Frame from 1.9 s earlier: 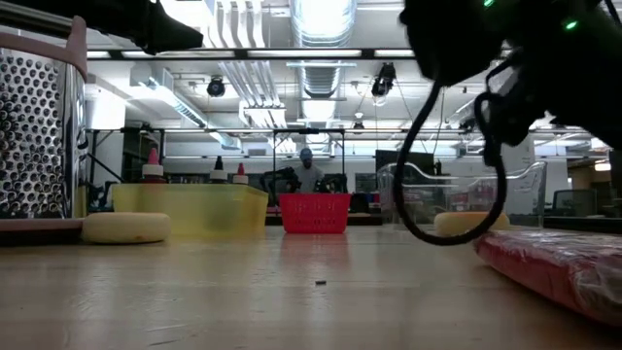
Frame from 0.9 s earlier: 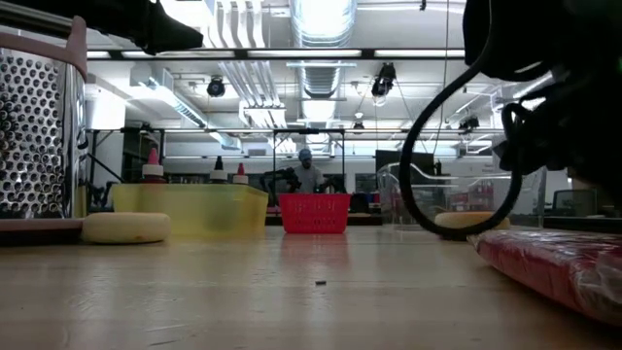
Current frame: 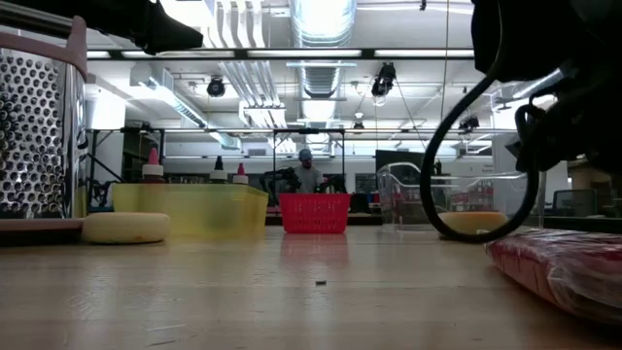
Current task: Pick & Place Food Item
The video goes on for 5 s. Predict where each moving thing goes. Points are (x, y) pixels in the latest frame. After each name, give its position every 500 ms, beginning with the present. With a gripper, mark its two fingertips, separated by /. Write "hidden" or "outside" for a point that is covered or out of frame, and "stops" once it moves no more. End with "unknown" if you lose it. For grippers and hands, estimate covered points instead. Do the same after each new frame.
grey squeeze bottle with black nozzle: hidden hidden hidden hidden (489, 104) (429, 74) (388, 64) (327, 35) (312, 23) (323, 26) (306, 21)
robot's right gripper: outside outside outside outside (438, 69)/(449, 72) (409, 31)/(424, 35) (372, 54)/(380, 51) outside (302, 4)/(308, 8) outside (307, 8)/(310, 11)

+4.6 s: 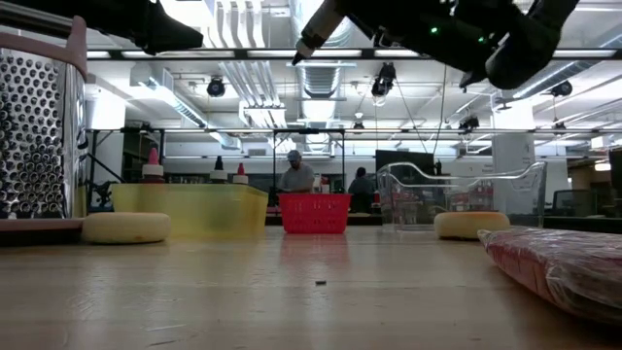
grey squeeze bottle with black nozzle: (320, 27) (303, 20) (292, 17) (290, 17) (289, 19) (289, 20) (289, 21) (292, 26) stops
robot's left gripper: (203, 45)/(204, 39) (203, 46)/(204, 41) (203, 45)/(204, 41) (217, 46)/(217, 38) (244, 49)/(240, 42) (253, 41)/(250, 35) (266, 43)/(263, 38) (279, 47)/(275, 41) (279, 48)/(275, 42) (283, 56)/(278, 51) (288, 56)/(283, 52)
robot's right gripper: outside/(332, 2) outside/(310, 0) outside outside outside outside stops

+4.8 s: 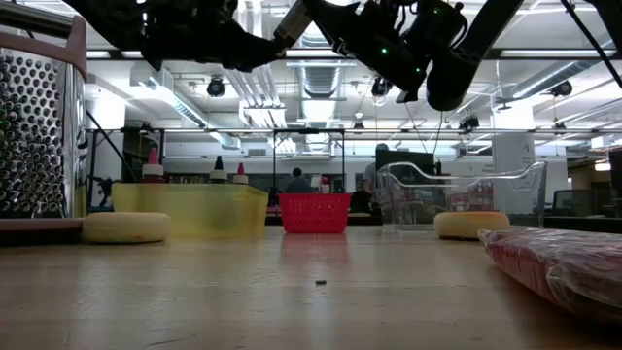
grey squeeze bottle with black nozzle: (293, 26) (293, 26) (293, 26) (293, 26) (293, 26) (293, 26) (292, 27) (292, 28) (288, 29) (265, 46) (221, 85)
robot's left gripper: (287, 53)/(282, 49) (288, 54)/(283, 50) (287, 53)/(283, 50) (287, 53)/(284, 50) (287, 53)/(284, 50) (287, 53)/(284, 50) (287, 53)/(284, 50) (287, 53)/(284, 50) (284, 51)/(281, 48) (251, 77)/(251, 76) (203, 89)/(206, 90)
robot's right gripper: outside/(304, 1) outside/(304, 1) outside/(304, 1) outside/(304, 1) outside/(304, 2) outside/(303, 2) outside/(302, 7) outside/(301, 11) outside/(302, 11) outside/(302, 10) (295, 6)/(299, 16)

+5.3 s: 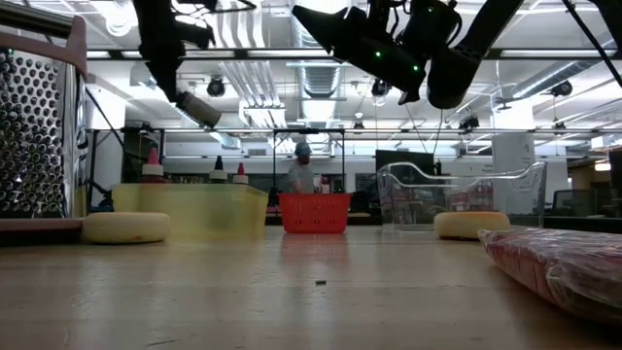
grey squeeze bottle with black nozzle: (195, 108) (197, 140) (198, 173) (198, 195) (195, 199) (194, 200) stops
robot's left gripper: (173, 101)/(174, 103) (194, 123)/(192, 125) (187, 152)/(184, 155) (186, 171)/(183, 173) (186, 177)/(183, 179) (176, 182)/(172, 184) (172, 184)/(168, 186) (181, 180)/(177, 182) stops
robot's right gripper: (294, 10)/(299, 17) (291, 18)/(296, 25) (289, 28)/(294, 34) (287, 50)/(292, 54) stops

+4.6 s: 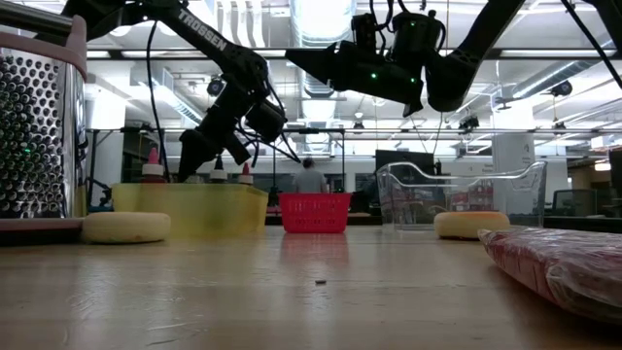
robot's left gripper: (183, 178)/(180, 181) (184, 177)/(180, 180) (198, 149)/(197, 153) (245, 101)/(250, 103) (274, 60)/(281, 59) (253, 53)/(258, 51) (250, 49)/(254, 48) (248, 58)/(252, 57) (248, 58)/(252, 57) (248, 58)/(252, 57) (247, 69)/(250, 69)
robot's right gripper: (286, 53)/(290, 57) (286, 53)/(290, 57) (285, 53)/(290, 57) (285, 53)/(290, 57) (285, 53)/(290, 57) (285, 53)/(290, 57) (285, 53)/(290, 57) (285, 53)/(290, 57) (286, 54)/(290, 58) (281, 34)/(281, 56) (261, 72)/(274, 98)

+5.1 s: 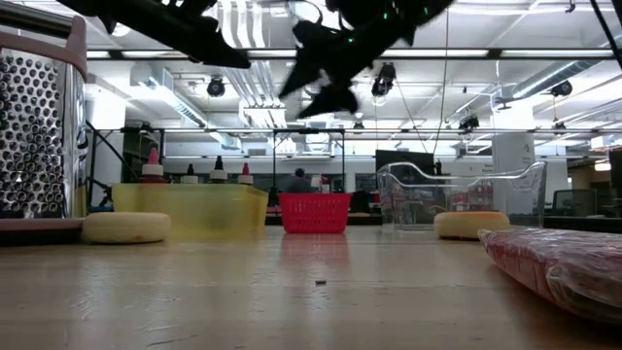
robot's left gripper: (248, 66)/(251, 66) (248, 65)/(251, 65) (246, 73)/(249, 73) (243, 86)/(246, 87) (246, 79)/(249, 80) (247, 77)/(250, 78) (251, 72)/(252, 72) stops
robot's right gripper: (280, 97)/(298, 116) (413, 80)/(449, 87) (488, 53)/(535, 61) outside outside outside outside outside outside outside outside

